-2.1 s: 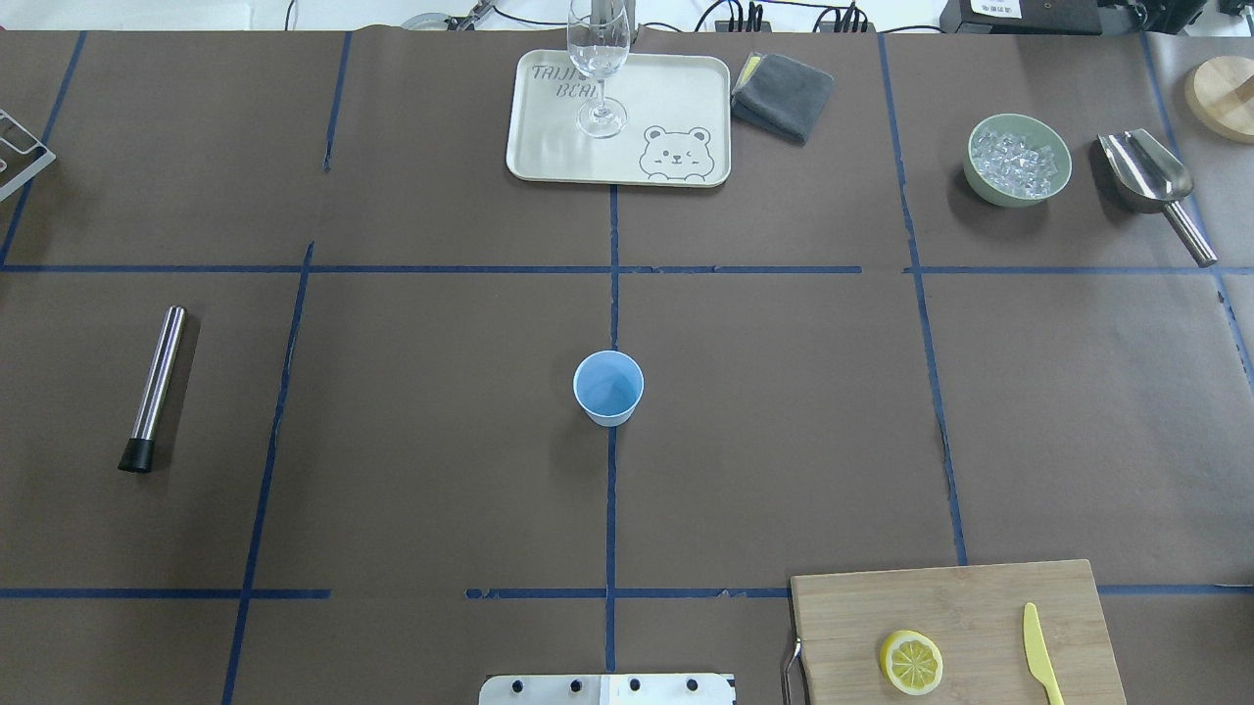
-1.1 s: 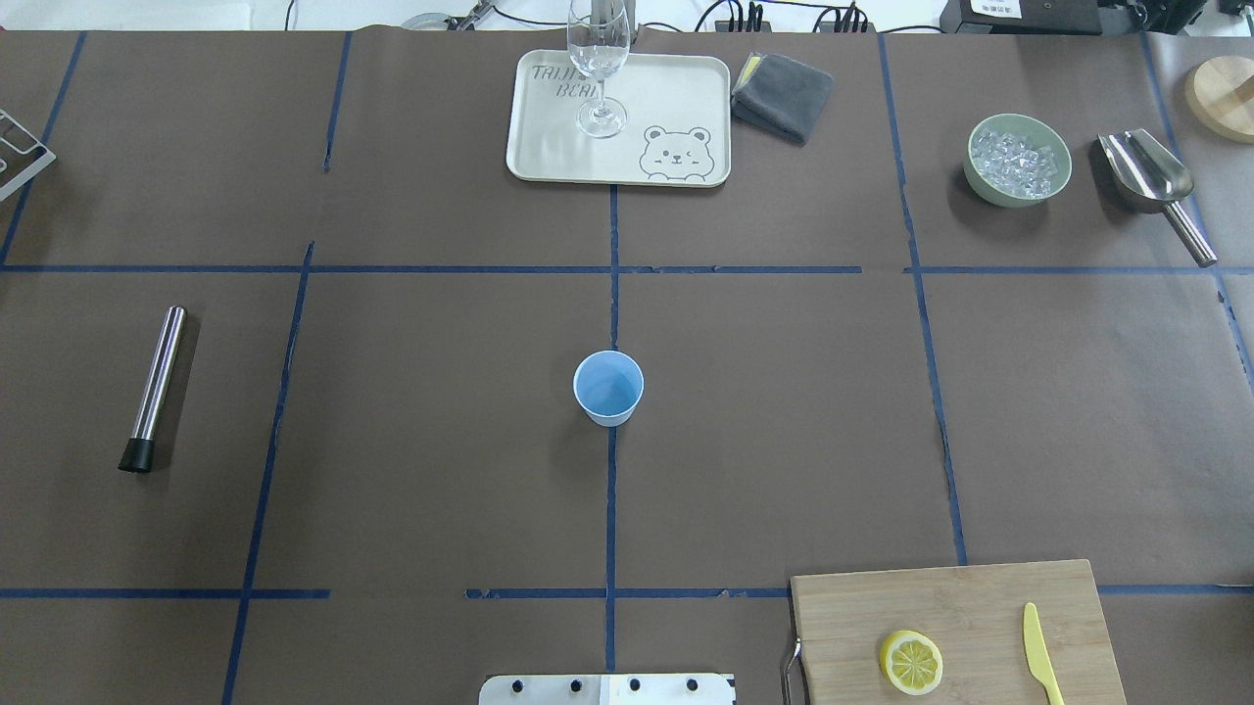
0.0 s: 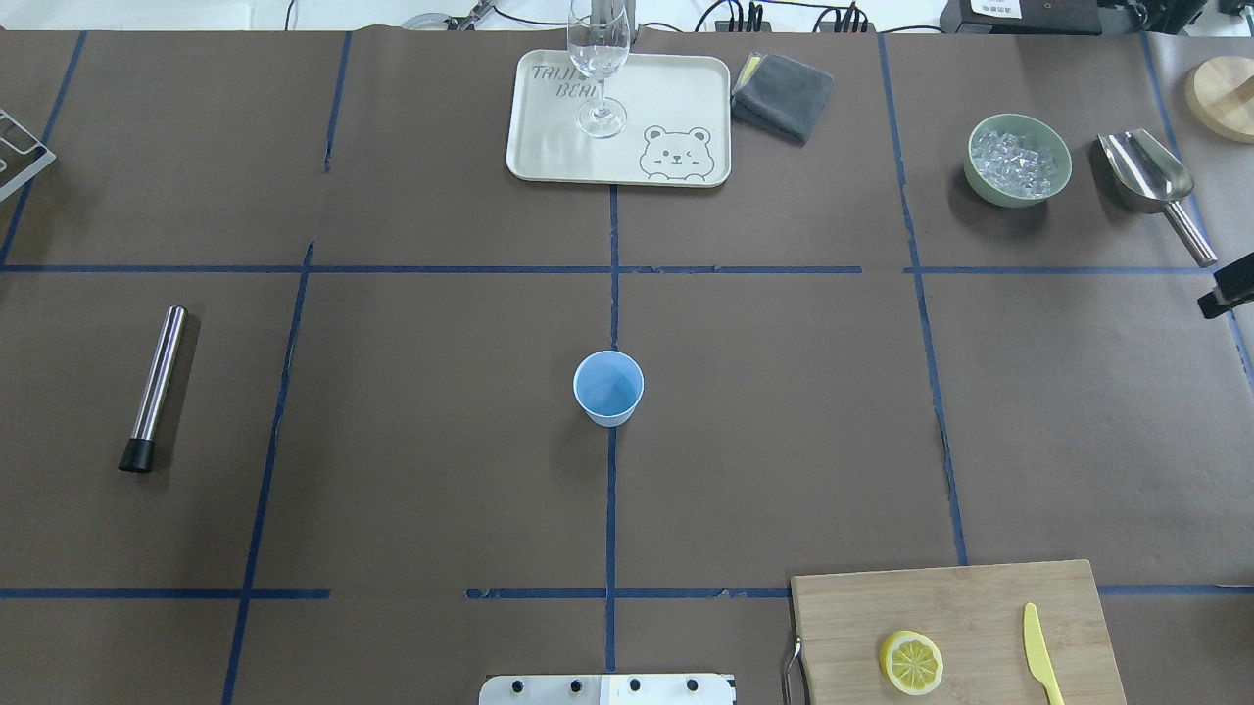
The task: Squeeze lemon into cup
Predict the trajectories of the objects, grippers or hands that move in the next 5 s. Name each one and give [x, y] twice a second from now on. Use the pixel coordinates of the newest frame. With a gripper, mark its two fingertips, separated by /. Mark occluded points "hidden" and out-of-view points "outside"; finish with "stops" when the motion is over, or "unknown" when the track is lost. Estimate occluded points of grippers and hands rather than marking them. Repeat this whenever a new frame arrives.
robot's right gripper: [1206, 313]/outside [1019, 381]/[1102, 377] [885, 493]/[967, 494] [849, 594]/[932, 594] [868, 627]/[951, 625] [882, 645]/[965, 642] [881, 660]/[964, 656] [883, 665]/[962, 661] [886, 667]/[957, 663] [891, 666]/[949, 663] [891, 663]/[947, 660]

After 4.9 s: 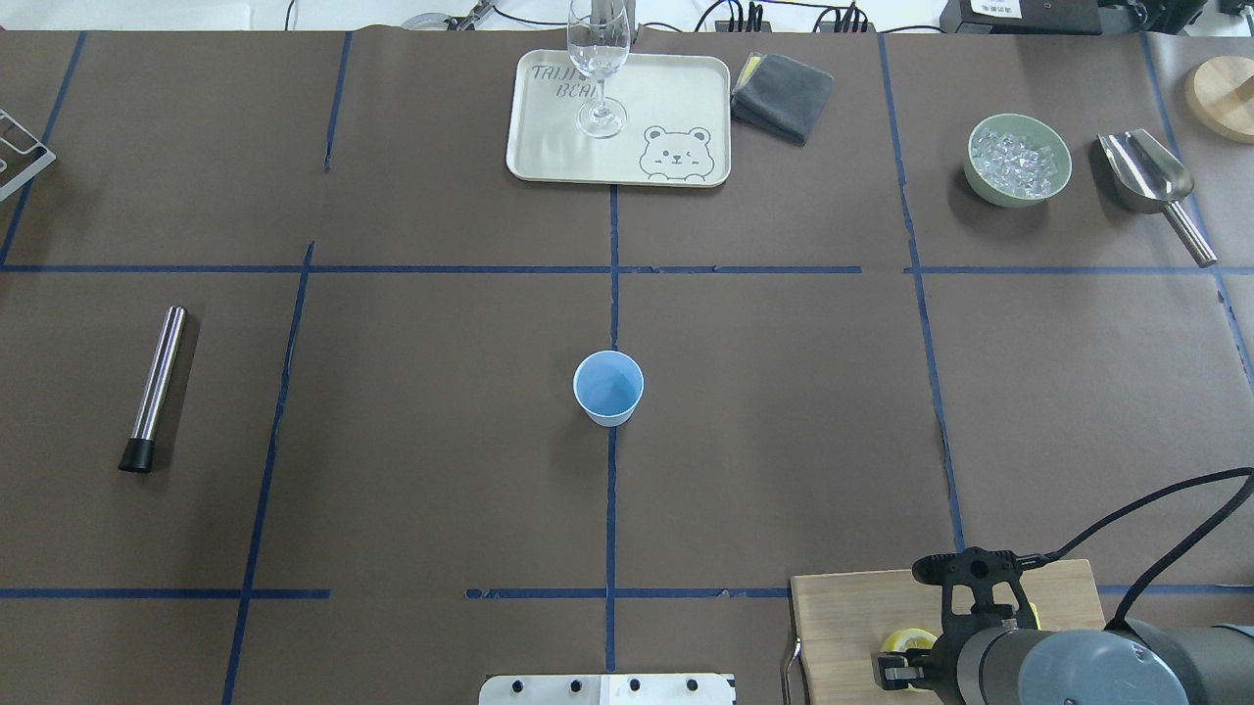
lemon slice: [913, 662] [911, 655] [913, 649] [900, 621] [850, 572] [779, 503] [711, 446] [641, 407] [606, 386] stops
robot's right gripper: [892, 664]/[948, 661] [892, 660]/[937, 658] [891, 657]/[938, 654] [883, 627]/[931, 627] [827, 578]/[875, 581] [755, 503]/[804, 509] [687, 440]/[735, 451] [618, 397]/[666, 412] [584, 373]/[630, 389] [583, 366]/[632, 384] [578, 364]/[642, 387]

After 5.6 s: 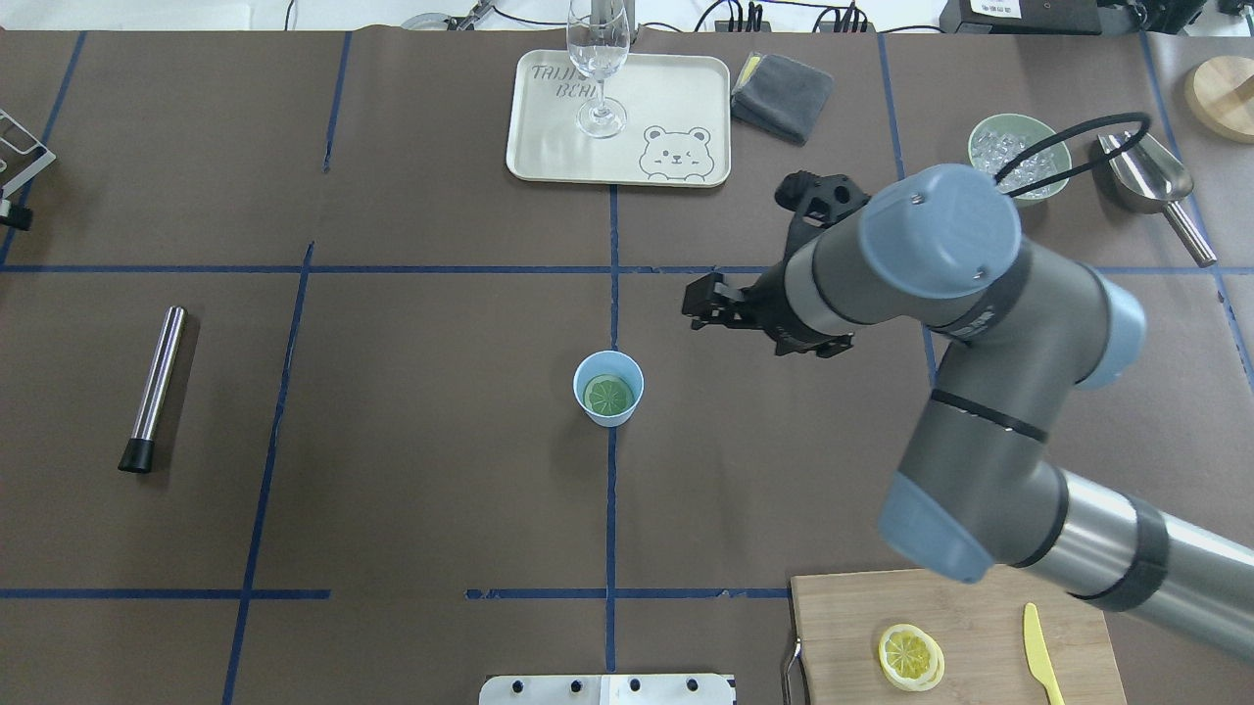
steel muddler with black tip: [155, 390] [155, 390] [155, 390] [154, 389] [154, 388] [153, 386] [208, 362] [313, 315] [418, 269] [493, 265] [561, 274]
robot's left gripper: outside/[36, 224] [96, 263]/[162, 266] [125, 304]/[185, 308] [141, 338]/[196, 344] [143, 352]/[185, 357] [155, 355]/[178, 358] [183, 331]/[204, 334] [293, 265]/[313, 271] [437, 222]/[456, 233] [544, 186]/[566, 200] [601, 208]/[624, 221]
robot's right gripper: [706, 322]/[782, 345] [887, 295]/[964, 301] [930, 305]/[1006, 308] [930, 306]/[1007, 308] [929, 305]/[1005, 308] [925, 306]/[1001, 309] [924, 306]/[999, 309] [925, 302]/[1001, 305] [932, 294]/[1008, 298] [938, 289]/[1015, 294] [941, 287]/[1018, 292]

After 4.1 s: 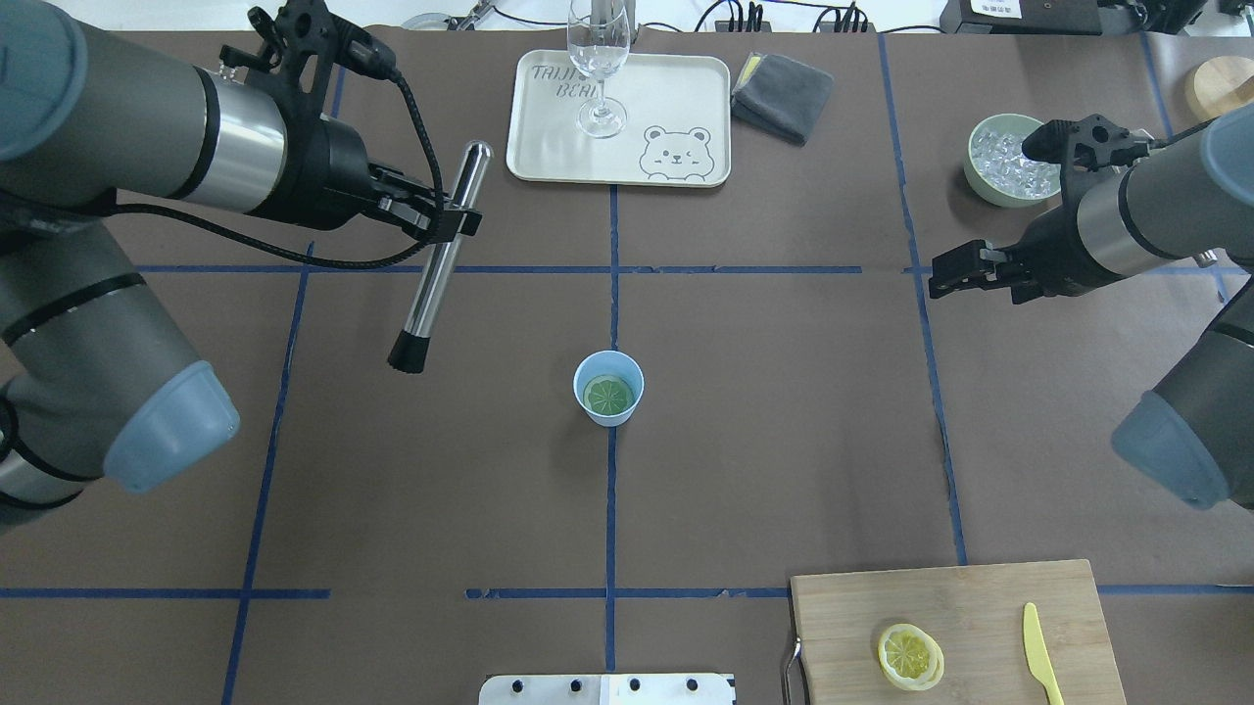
steel muddler with black tip: [441, 259] [508, 267] [575, 276] [624, 285] [620, 299] [621, 328] [615, 332] [611, 334] [614, 334] [610, 275] [586, 206]
robot's left gripper: [460, 210]/[481, 223] [561, 181]/[582, 195] [609, 216]/[633, 229] [621, 246]/[645, 258] [619, 264]/[641, 278] [621, 291]/[643, 305] [613, 297]/[634, 311] [608, 298]/[629, 311] [611, 300]/[632, 313] [629, 261]/[652, 276] [581, 150]/[608, 164]

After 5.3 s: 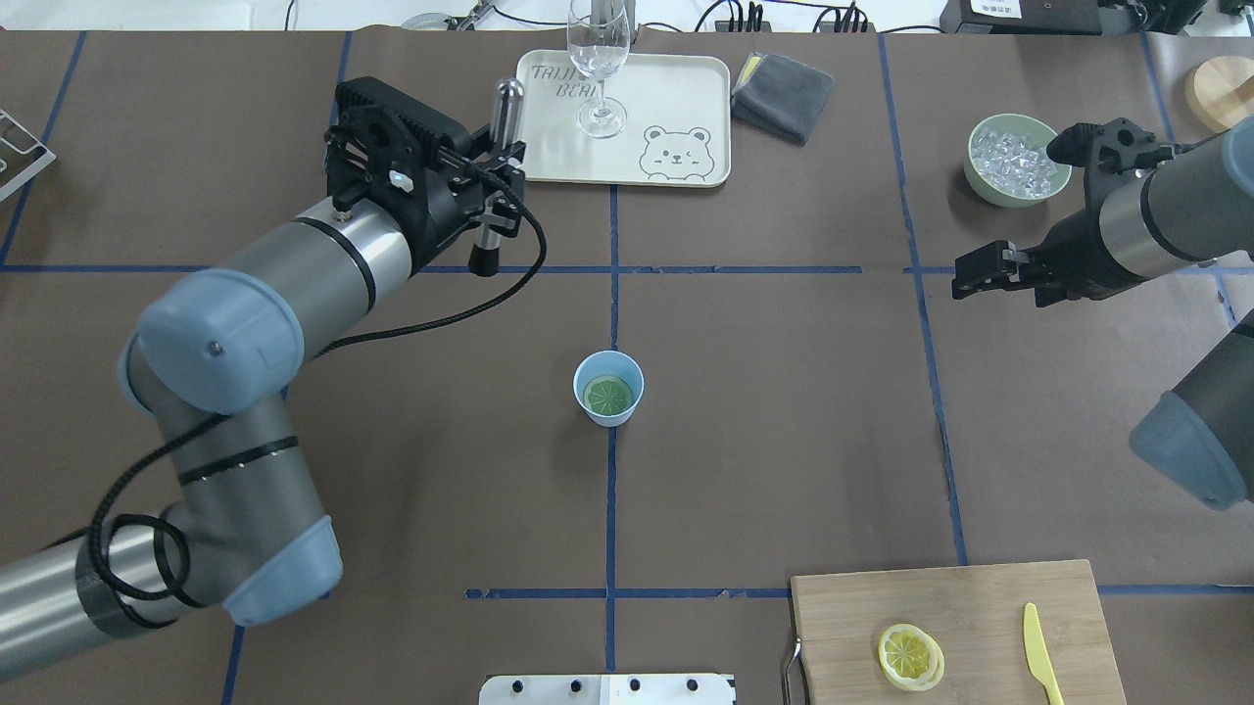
steel muddler with black tip: [496, 178] [294, 237] [233, 295] [187, 353] [166, 392] [170, 402] stops
robot's left gripper: [491, 136]/[517, 150] [296, 192]/[319, 201] [155, 292]/[180, 296] [146, 331]/[170, 334] [173, 356]/[196, 358] [176, 369]/[199, 372] [176, 371]/[199, 374] [160, 366]/[215, 373] [71, 258]/[151, 273] outside outside
robot's right gripper: [957, 293]/[1035, 299] [967, 301]/[1045, 308] [986, 305]/[1064, 310] [992, 308]/[1070, 313] [991, 308]/[1068, 313] [990, 307]/[1068, 313] [989, 306]/[1067, 312] [988, 305]/[1066, 311] [1063, 291]/[1141, 293] [1229, 272]/outside outside

